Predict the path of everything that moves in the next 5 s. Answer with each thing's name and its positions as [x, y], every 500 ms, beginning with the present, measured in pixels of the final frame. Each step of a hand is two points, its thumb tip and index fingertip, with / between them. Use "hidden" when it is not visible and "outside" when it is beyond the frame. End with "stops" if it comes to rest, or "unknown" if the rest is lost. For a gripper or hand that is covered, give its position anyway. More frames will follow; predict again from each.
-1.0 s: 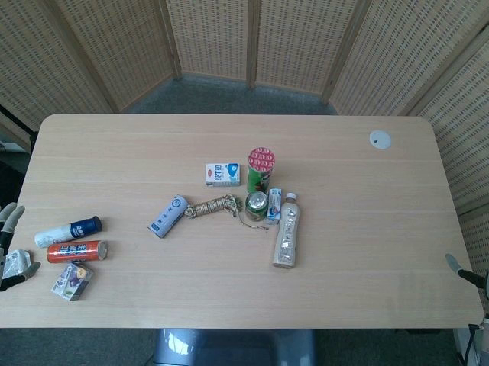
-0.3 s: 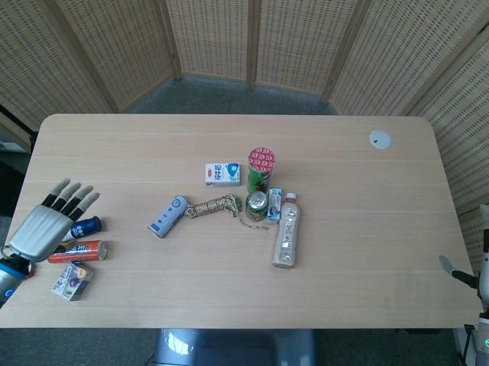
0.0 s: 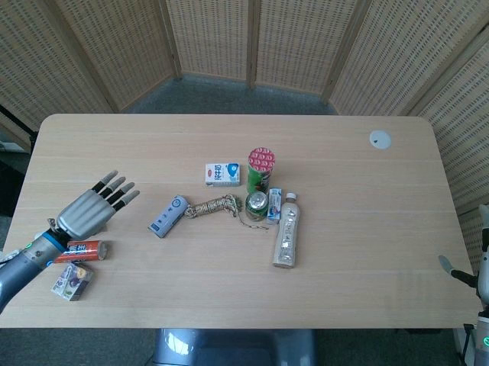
light blue cookie box: [168, 216] [168, 216] [169, 216] [170, 215] [175, 214] [177, 214] [178, 214] [179, 213] [177, 213] [173, 212] [164, 210]
left robot hand: [109, 223]/[139, 192] [141, 215]/[167, 190] [161, 219]/[185, 191] [173, 229]/[196, 214] [176, 232]/[197, 217] [164, 231]/[182, 218] [167, 231]/[185, 219] [175, 232]/[194, 218] [185, 231]/[204, 218] [179, 229]/[197, 214] [172, 227]/[185, 213]

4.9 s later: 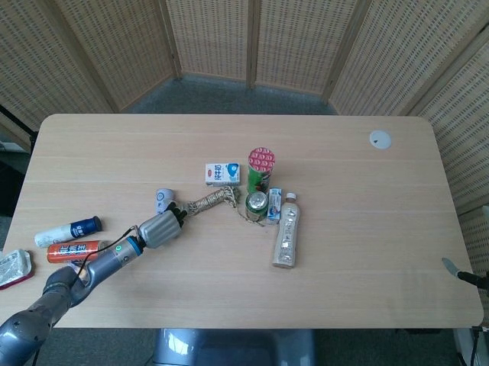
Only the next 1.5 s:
light blue cookie box: [165, 211] [160, 206] [156, 197] [159, 187]
left robot hand: [173, 228]/[186, 214] [168, 221]/[180, 209] [166, 207]/[180, 199] [172, 197]/[186, 188]

